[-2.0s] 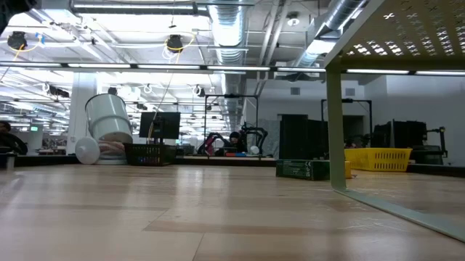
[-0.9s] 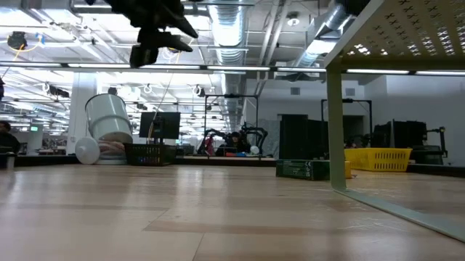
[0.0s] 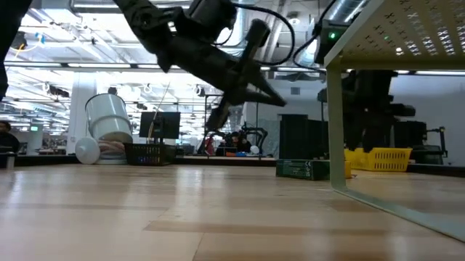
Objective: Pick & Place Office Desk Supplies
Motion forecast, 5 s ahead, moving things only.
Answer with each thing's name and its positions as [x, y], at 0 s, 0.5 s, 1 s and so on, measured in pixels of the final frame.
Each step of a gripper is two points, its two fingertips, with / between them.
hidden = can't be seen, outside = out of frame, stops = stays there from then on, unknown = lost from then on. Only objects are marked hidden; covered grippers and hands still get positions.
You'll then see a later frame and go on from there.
yellow and green crayon box: [313, 170] [277, 170] [269, 169] [264, 163] [260, 155] [256, 147] [267, 169] [267, 169] [267, 169] [265, 168] [262, 167]
robot's left gripper: [284, 104]/[284, 104] [227, 115]/[227, 115] [227, 128]/[227, 128] [241, 151]/[241, 151] [236, 159]/[236, 159] [224, 167]/[224, 167] [214, 176]/[214, 176] [238, 148]/[238, 148] [237, 155]/[237, 155] [235, 163]/[235, 163] [225, 168]/[225, 168]
robot's right gripper: [353, 154]/[367, 156] [314, 167]/[329, 173] [311, 162]/[327, 166] [315, 168]/[329, 171] [309, 168]/[324, 172] [304, 166]/[319, 171] [280, 153]/[295, 162] [291, 155]/[307, 162] [302, 161]/[317, 165] [311, 164]/[326, 168] [308, 163]/[323, 167]

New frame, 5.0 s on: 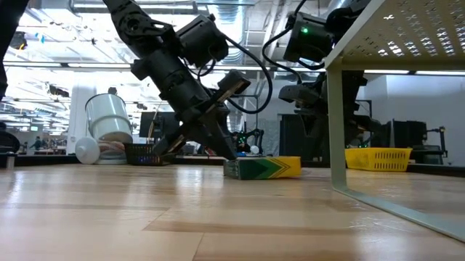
yellow and green crayon box: [262, 167] [258, 168] [256, 168] [251, 159] [234, 145] [238, 149] [247, 158] [256, 166] [256, 164] [254, 169] [252, 169]
robot's left gripper: [225, 168]/[225, 168] [217, 173]/[217, 173] [210, 177]/[210, 177] [204, 179]/[204, 179] [192, 186]/[192, 186] [190, 187]/[190, 187] [221, 151]/[221, 151] [228, 158]/[228, 158] [221, 162]/[221, 162] [218, 164]/[218, 164] [209, 171]/[209, 171]
robot's right gripper: [308, 163]/[323, 167] [303, 161]/[318, 166] [303, 161]/[318, 166] [299, 160]/[314, 167] [281, 150]/[296, 160] [269, 118]/[282, 131] [283, 136]/[297, 146] [291, 142]/[304, 150] [291, 145]/[305, 153] [285, 166]/[298, 174] [285, 165]/[295, 172]

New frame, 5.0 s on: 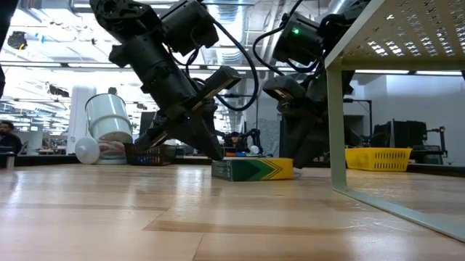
yellow and green crayon box: [252, 169] [252, 169] [246, 149] [259, 162] [266, 170] stops
robot's left gripper: [209, 171]/[209, 171] [210, 173]/[210, 173] [202, 177]/[202, 177] [199, 180]/[199, 180] [229, 153]/[229, 153] [240, 151]/[240, 151] [226, 167]/[226, 167] [222, 170]/[222, 170] stops
robot's right gripper: [285, 165]/[295, 172] [285, 144]/[295, 151] [289, 155]/[299, 161] [267, 110]/[276, 120] [288, 134]/[297, 141] [306, 164]/[317, 168] [306, 163]/[317, 167] [293, 157]/[308, 164] [287, 171]/[300, 178] [294, 183]/[304, 190] [292, 183]/[299, 189]

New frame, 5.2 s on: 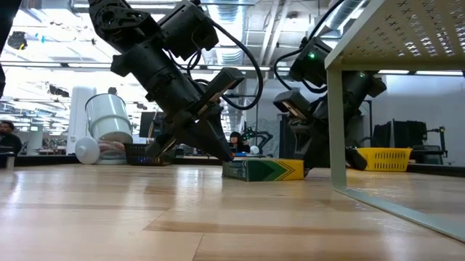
yellow and green crayon box: [263, 170] [262, 144] [257, 57] hidden hidden [266, 0] [246, 0] [237, 0] stops
robot's left gripper: [223, 170]/[223, 170] [222, 93]/[222, 93] outside outside outside outside outside outside outside outside outside
robot's right gripper: [296, 187]/[297, 188] [282, 126]/[282, 126] [282, 40]/[282, 40] outside outside outside outside outside outside outside outside

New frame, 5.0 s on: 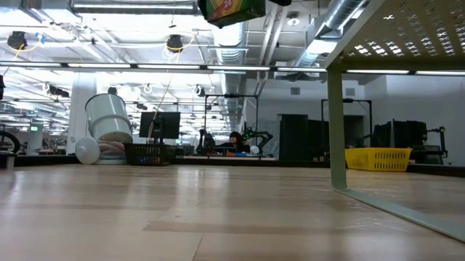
yellow and green crayon box: [237, 0] [236, 0] [229, 0] [201, 17] [76, 34] hidden hidden hidden hidden hidden hidden

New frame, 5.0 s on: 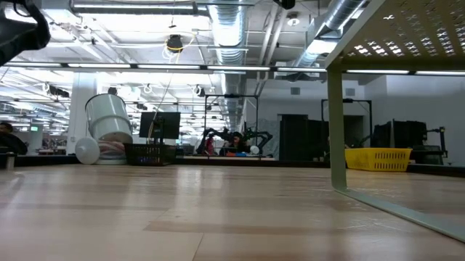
robot's left gripper: outside outside outside outside outside outside outside outside outside [115, 31]/[112, 29] [109, 35]/[106, 33]

